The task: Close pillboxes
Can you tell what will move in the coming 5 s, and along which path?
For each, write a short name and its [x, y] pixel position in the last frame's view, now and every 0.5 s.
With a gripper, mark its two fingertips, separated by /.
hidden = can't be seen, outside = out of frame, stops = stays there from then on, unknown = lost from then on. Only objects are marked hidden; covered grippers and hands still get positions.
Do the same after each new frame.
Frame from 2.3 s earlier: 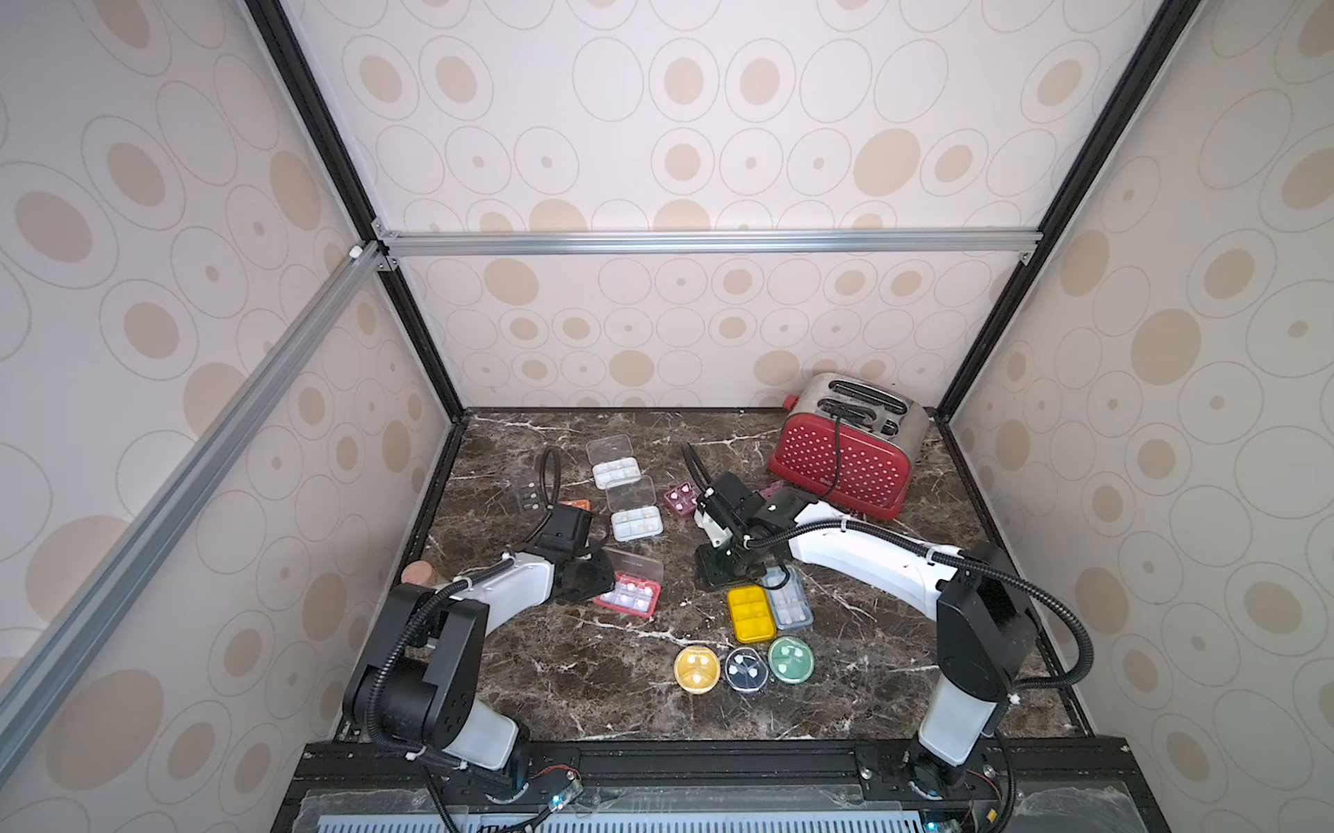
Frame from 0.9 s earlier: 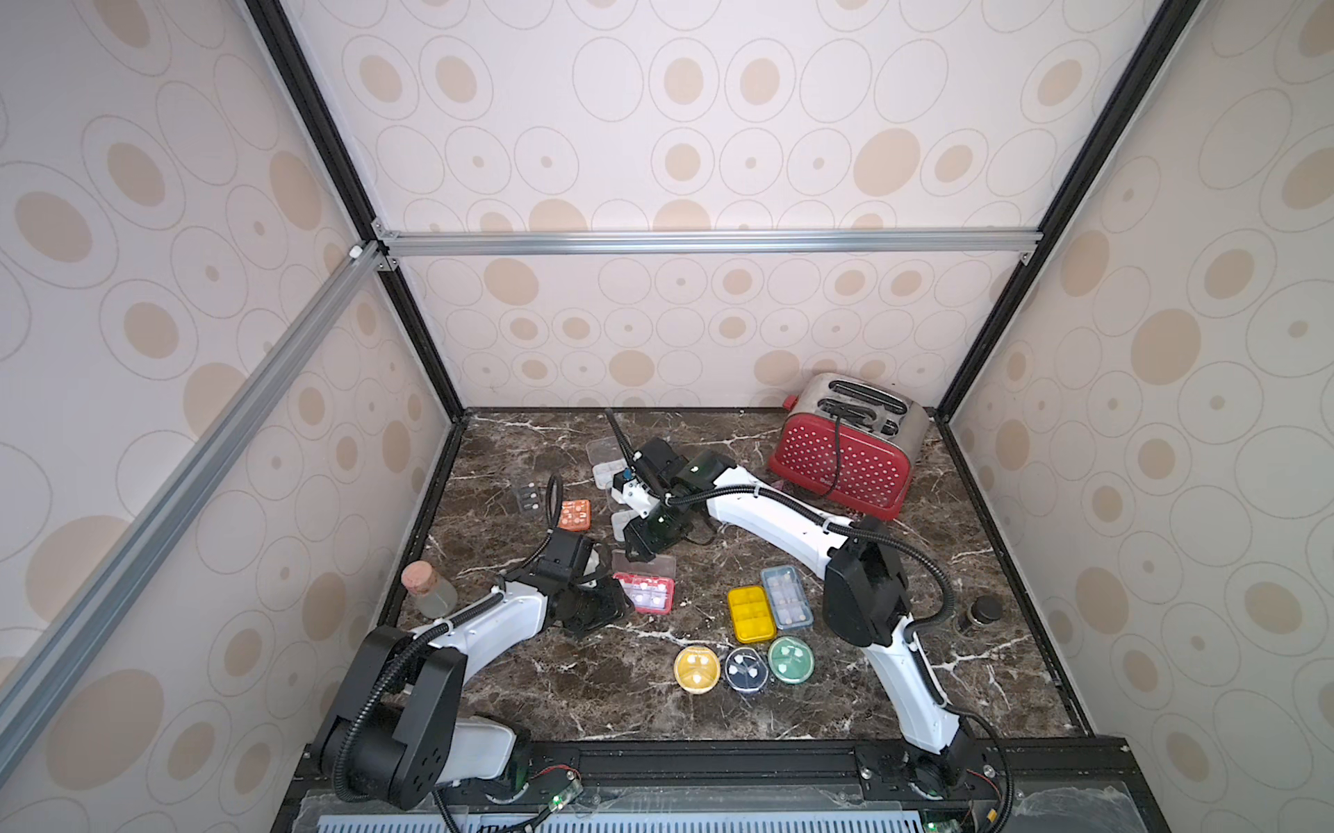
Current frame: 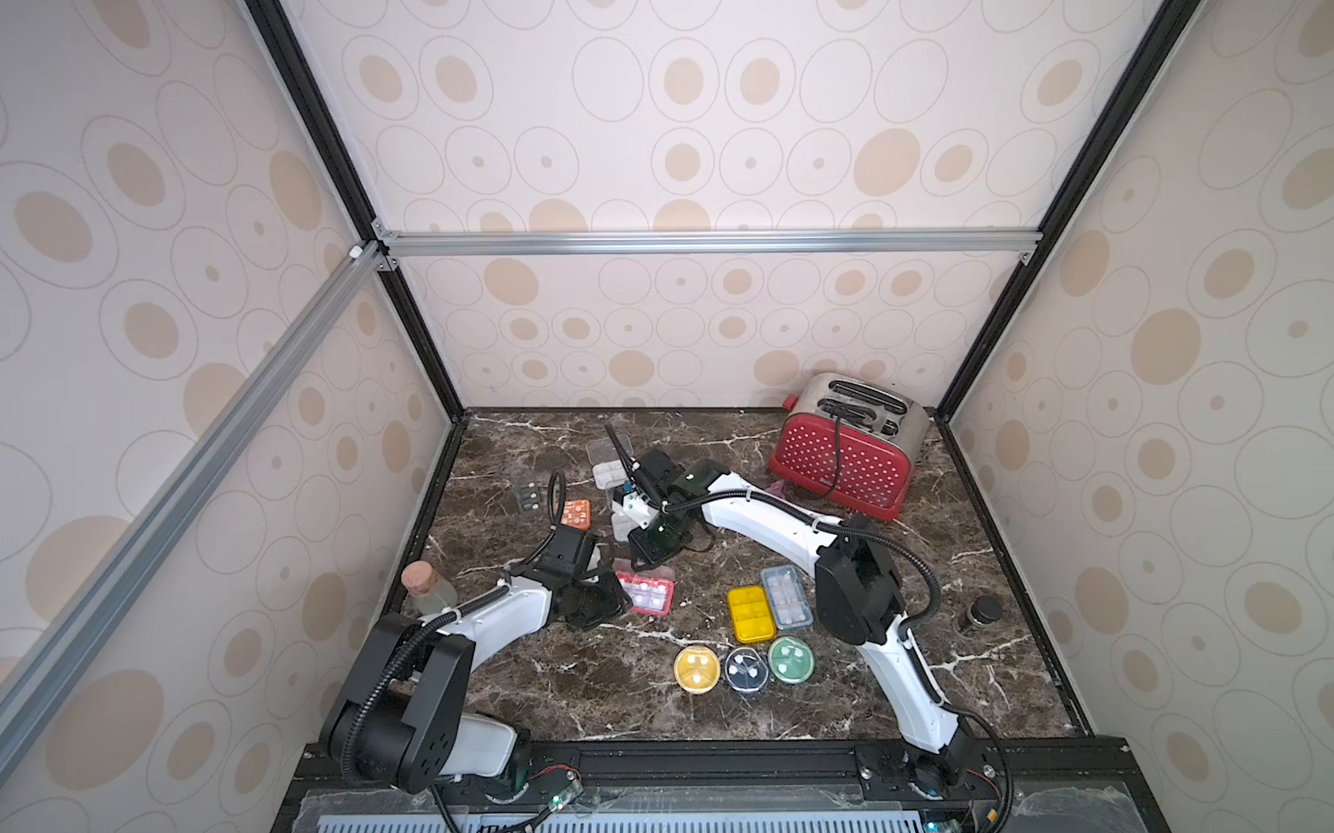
red pillbox with white compartments: [642, 589] [638, 596] [636, 602] [636, 603] [636, 602] [636, 603] [635, 604] [639, 605] [653, 607] [667, 609] [684, 611]
robot's left gripper: [613, 613]/[630, 604] [607, 611]/[625, 603] [587, 605]/[615, 590] [585, 606]/[613, 588] [590, 606]/[612, 593] [594, 602]/[612, 591] [593, 603]/[614, 590] [563, 590]/[597, 567] [555, 595]/[591, 572] [553, 596]/[590, 573] [566, 588]/[600, 566]
robot's right gripper: [634, 569]/[644, 563] [630, 580]/[642, 573] [621, 590]/[633, 584] [629, 583]/[647, 574] [629, 589]/[647, 579] [626, 598]/[646, 586] [626, 601]/[649, 587] [612, 615]/[649, 582] [611, 618]/[645, 585] [625, 610]/[653, 587] [675, 609]/[709, 596]

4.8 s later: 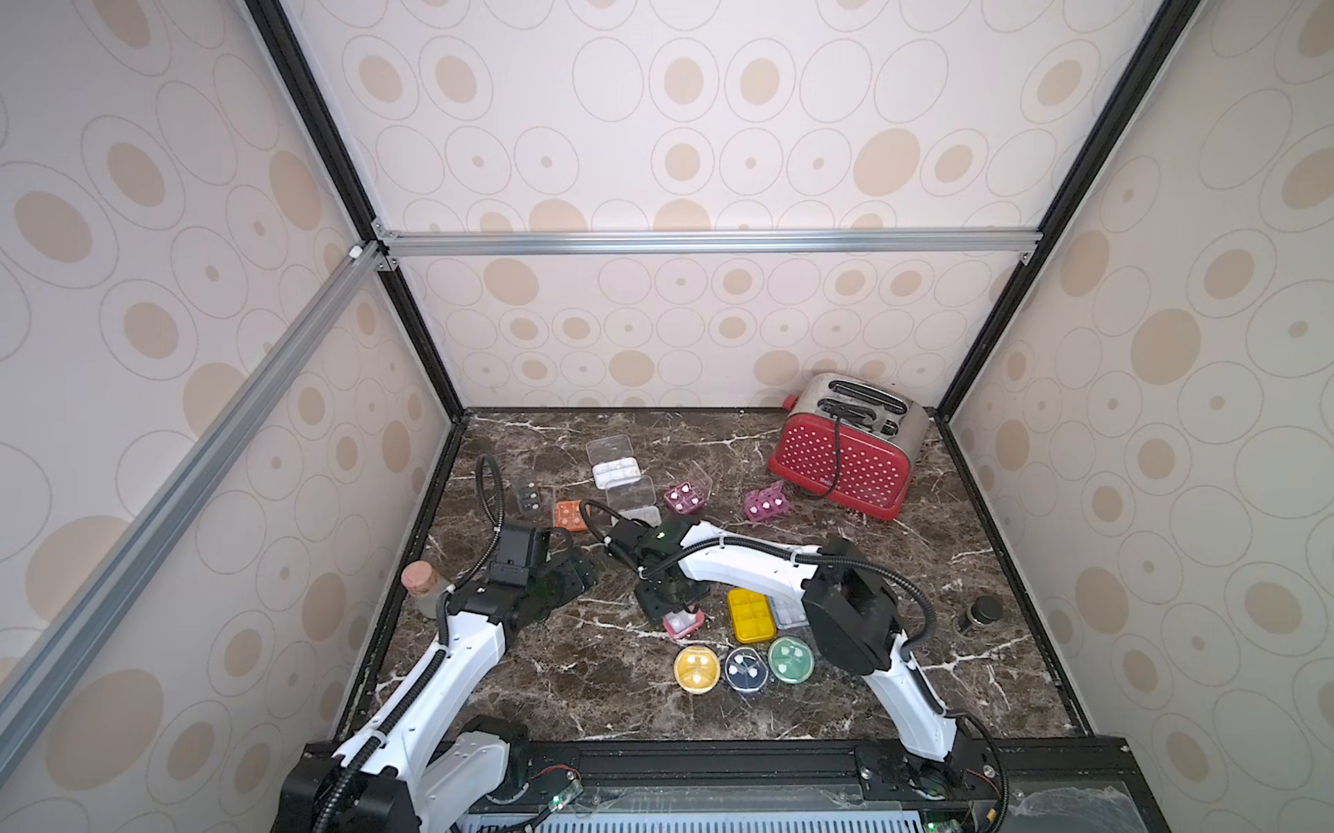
white pillbox with clear lid: [636, 521] [636, 521] [636, 521] [636, 521] [636, 521] [637, 521] [639, 529] [634, 558] [630, 582] [634, 590] [638, 596]
robot's left gripper: [559, 589]/[595, 567] [568, 586]/[602, 564] [569, 586]/[603, 564] [576, 554]/[606, 535] [592, 528]/[613, 518] [606, 526]/[617, 522] [607, 531]/[618, 528] [613, 541]/[617, 541] [608, 583]/[614, 584] [595, 583]/[619, 585] [605, 643]/[625, 641]
robot's right gripper: [659, 614]/[690, 596] [684, 611]/[719, 602] [683, 607]/[722, 599] [672, 592]/[713, 583] [696, 584]/[730, 575] [705, 580]/[735, 573] [704, 581]/[733, 575] [702, 579]/[730, 573] [687, 571]/[710, 564] [662, 561]/[682, 552] [635, 550]/[660, 536]

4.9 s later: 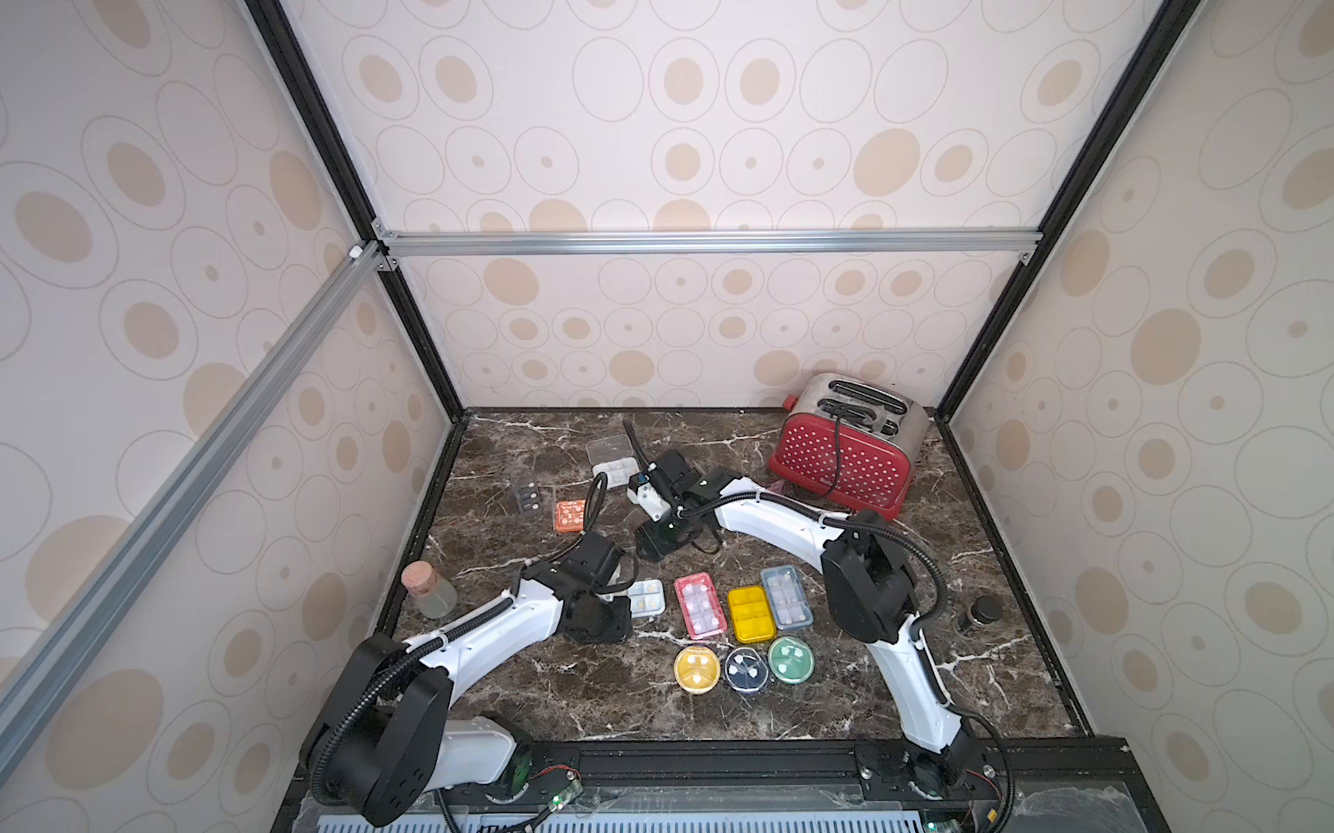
robot's left gripper: [608, 632]/[629, 631] [606, 639]/[620, 636] [596, 633]/[610, 632] [599, 630]/[612, 628] [600, 628]/[613, 626] [601, 627]/[615, 625] [605, 620]/[620, 618] [604, 613]/[619, 611] [594, 630]/[621, 624] [582, 610]/[621, 598] [584, 607]/[615, 599]
robot's right gripper: [640, 554]/[663, 541] [631, 552]/[659, 538] [629, 562]/[652, 548] [629, 563]/[654, 547] [630, 563]/[654, 548] [634, 559]/[657, 547] [631, 561]/[652, 552] [634, 571]/[655, 564] [636, 577]/[661, 570] stops

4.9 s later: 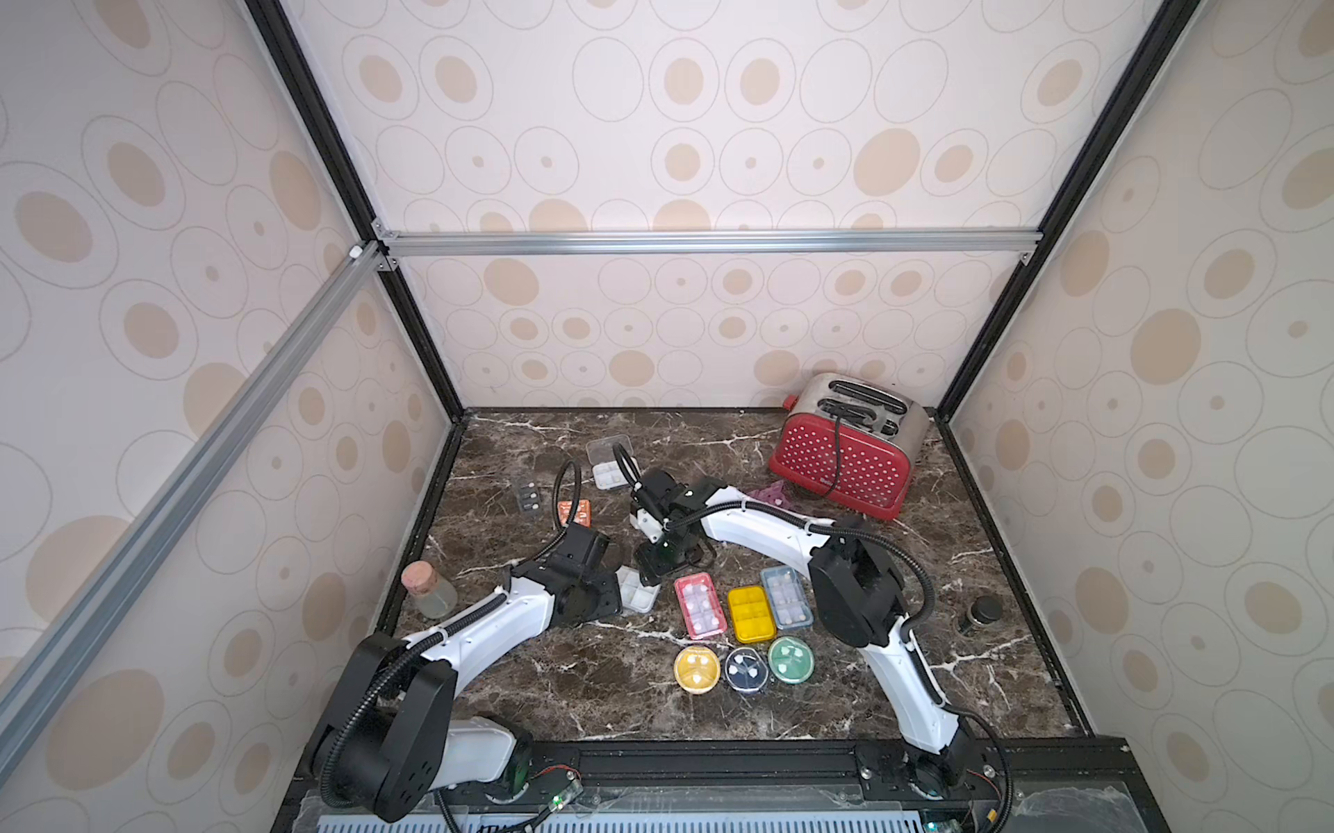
white pillbox with clear lid: [636, 589] [635, 589] [634, 588] [634, 589] [644, 584] [744, 584] [840, 598] [836, 594] stops
robot's left gripper: [584, 607]/[616, 599] [588, 604]/[617, 596] [565, 583]/[593, 573] [561, 588]/[589, 577] [561, 589]/[589, 579] [574, 584]/[600, 575] [611, 545]/[635, 538] [615, 547]/[639, 540] [614, 548]/[639, 540] [619, 546]/[644, 538] [624, 544]/[649, 536]
robot's right gripper: [643, 583]/[668, 572] [645, 587]/[667, 576] [629, 598]/[668, 566] [619, 607]/[656, 573] [620, 595]/[649, 572] [715, 575]/[751, 558] [821, 603]/[860, 596] [815, 601]/[850, 592] [808, 596]/[848, 586] [807, 540]/[837, 537] [789, 513]/[807, 512]

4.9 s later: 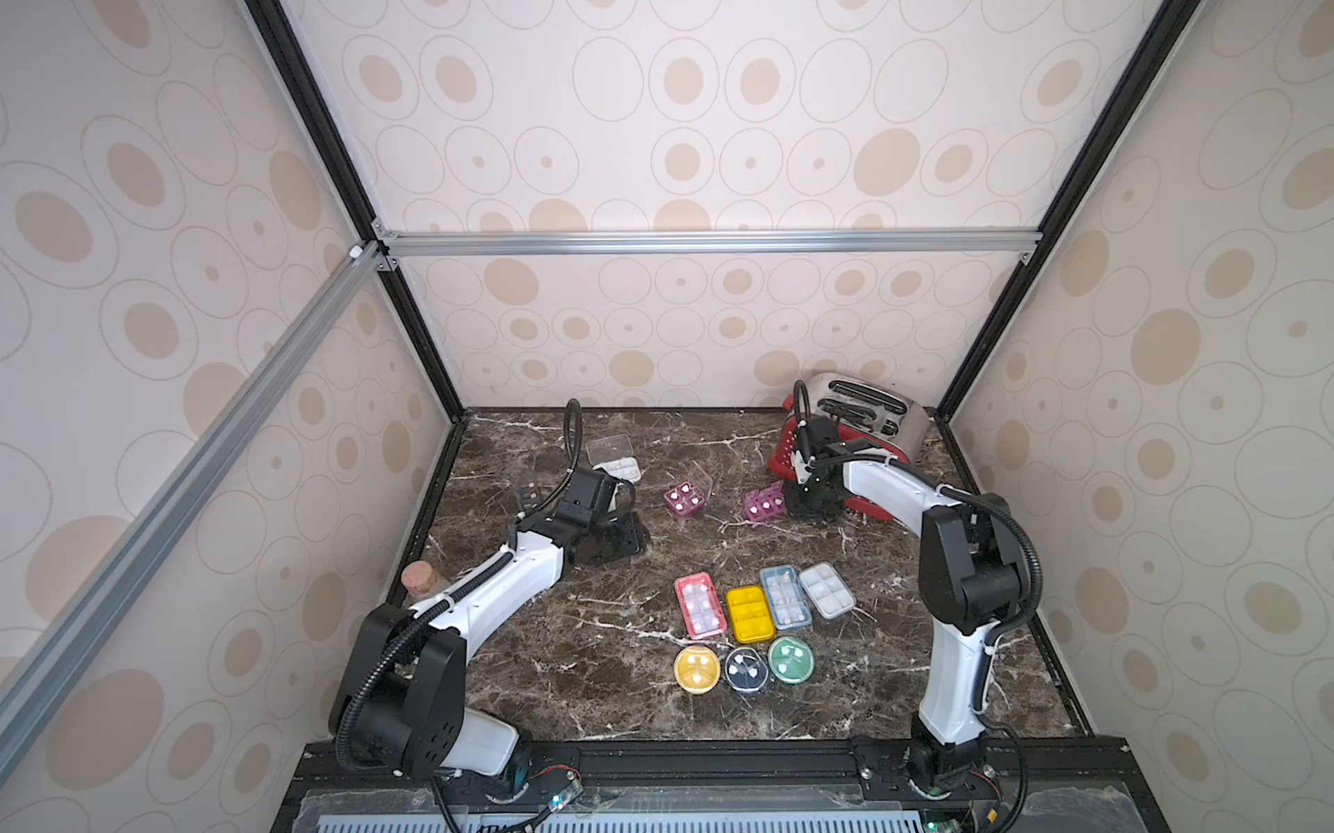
purple rectangular pillbox: [767, 502] [767, 502] [767, 502] [767, 502] [767, 502] [765, 502] [759, 505] [699, 524] [646, 544] [640, 561] [641, 566]
robot's left gripper: [624, 544]/[649, 536] [625, 544]/[649, 537] [622, 546]/[647, 539] [622, 546]/[647, 539] [621, 546]/[647, 540] [620, 547]/[646, 540] [618, 546]/[644, 540] [607, 558]/[631, 550] [592, 583]/[617, 570] [587, 584]/[614, 569] [591, 574]/[616, 559]
robot's right gripper: [791, 515]/[808, 514] [780, 505]/[797, 504] [774, 507]/[788, 506] [774, 504]/[785, 503] [767, 501]/[776, 500] [766, 503]/[774, 502] [763, 513]/[768, 512] [723, 521]/[726, 519] [645, 546]/[649, 544] [645, 567]/[654, 561] [645, 559]/[669, 545]

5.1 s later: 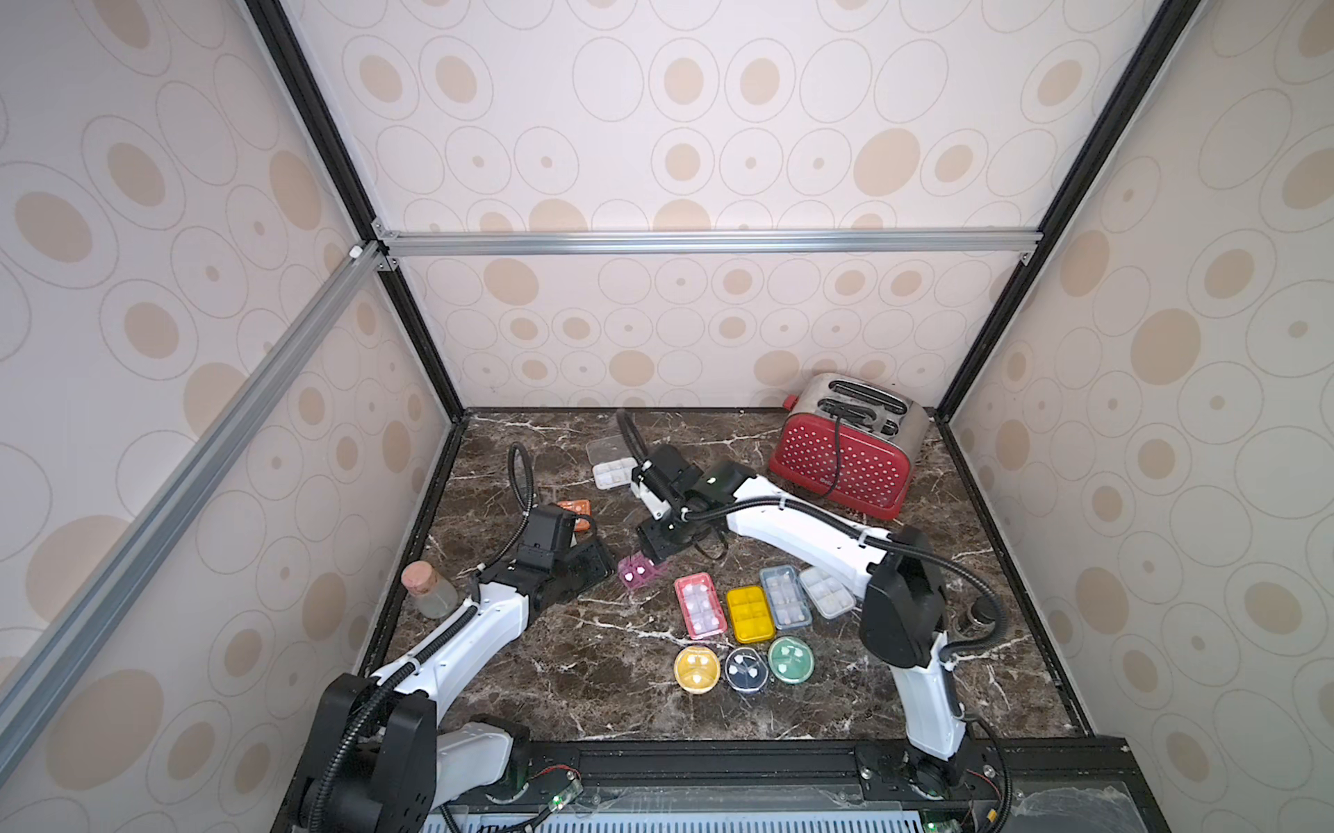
robot's left gripper: [592, 571]/[616, 556] [589, 566]/[611, 547] [590, 581]/[612, 562] [595, 580]/[615, 560] [598, 587]/[617, 567] [608, 605]/[629, 583] [617, 609]/[637, 584] [625, 600]/[640, 579] [621, 610]/[646, 581] [627, 608]/[645, 588] [631, 605]/[645, 590]
robot's right gripper: [646, 550]/[672, 537] [641, 530]/[664, 527] [646, 553]/[661, 551] [651, 560]/[665, 559] [655, 565]/[665, 565] [654, 572]/[663, 571] [652, 579]/[660, 578] stops

